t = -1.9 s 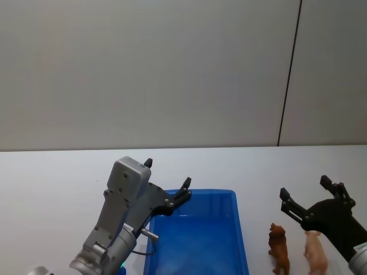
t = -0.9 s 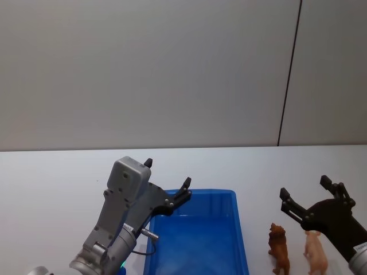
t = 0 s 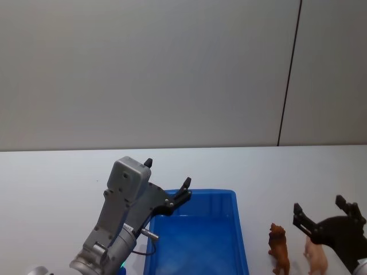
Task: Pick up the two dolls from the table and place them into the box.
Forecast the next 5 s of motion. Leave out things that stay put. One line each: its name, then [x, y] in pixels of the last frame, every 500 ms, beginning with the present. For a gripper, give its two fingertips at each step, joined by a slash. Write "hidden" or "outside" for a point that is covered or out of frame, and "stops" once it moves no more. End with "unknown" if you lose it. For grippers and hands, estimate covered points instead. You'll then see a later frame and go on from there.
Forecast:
pink toy pig: [316, 254] [316, 254] [316, 254] [316, 253] [316, 252] [316, 246] [314, 224] [285, 231] [250, 246] [216, 261] [206, 265]
robot's right gripper: [296, 207]/[336, 199] [305, 225]/[344, 217] [309, 244]/[347, 236] [302, 255]/[340, 246] [302, 261]/[330, 253] [309, 258]/[323, 254] [307, 236]/[322, 232] [284, 212]/[299, 206] [244, 210]/[257, 202] [215, 223]/[232, 211] [216, 225]/[248, 204]

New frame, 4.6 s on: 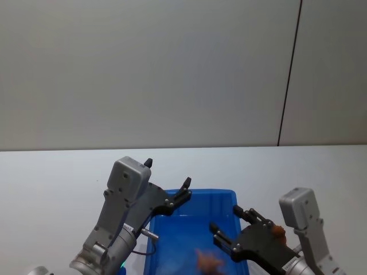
pink toy pig: [209, 264] [205, 265] [201, 265] [198, 266] [198, 266] [198, 266] [198, 266] [198, 266] [198, 266] [198, 266] [195, 265]
brown toy lion: [279, 249] [279, 249] [279, 249] [279, 249] [280, 248] [281, 248] [280, 241] [274, 221] [247, 206] [209, 225] [184, 243]
robot's right gripper: [212, 225]/[232, 210] [221, 223]/[254, 203] [254, 226]/[291, 211] [272, 243]/[309, 231] [265, 257]/[301, 246] [266, 261]/[292, 254] [278, 257]/[288, 254] [275, 233]/[286, 229] [247, 214]/[257, 208] [214, 214]/[229, 204] [208, 212]/[238, 194]

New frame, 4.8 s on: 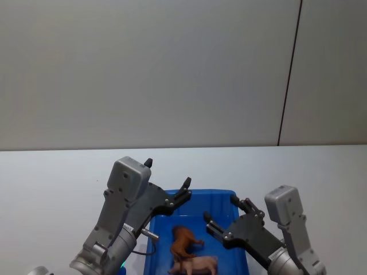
round blue toy: [114, 270] [114, 270] [114, 270] [114, 270] [114, 270] [114, 270] [114, 270] [114, 270] [114, 270] [114, 267] [114, 259]
robot's left gripper: [149, 161]/[186, 179] [149, 161]/[186, 179] [149, 161]/[186, 179] [146, 163]/[182, 181] [119, 179]/[157, 194] [96, 204]/[134, 217] [90, 223]/[126, 235] [91, 237]/[126, 248] [96, 245]/[127, 255] [105, 259]/[120, 263] [110, 253]/[118, 256]
robot's right gripper: [206, 214]/[229, 199] [225, 209]/[258, 192] [254, 210]/[291, 197] [265, 211]/[303, 199] [268, 211]/[306, 200] stops

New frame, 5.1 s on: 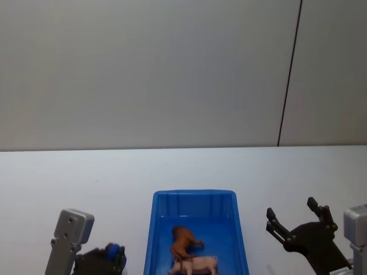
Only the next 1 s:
round blue toy: [114, 257] [131, 227] [154, 211]
robot's left gripper: [110, 249]/[118, 251] [124, 216]/[130, 218] [151, 195]/[157, 198]

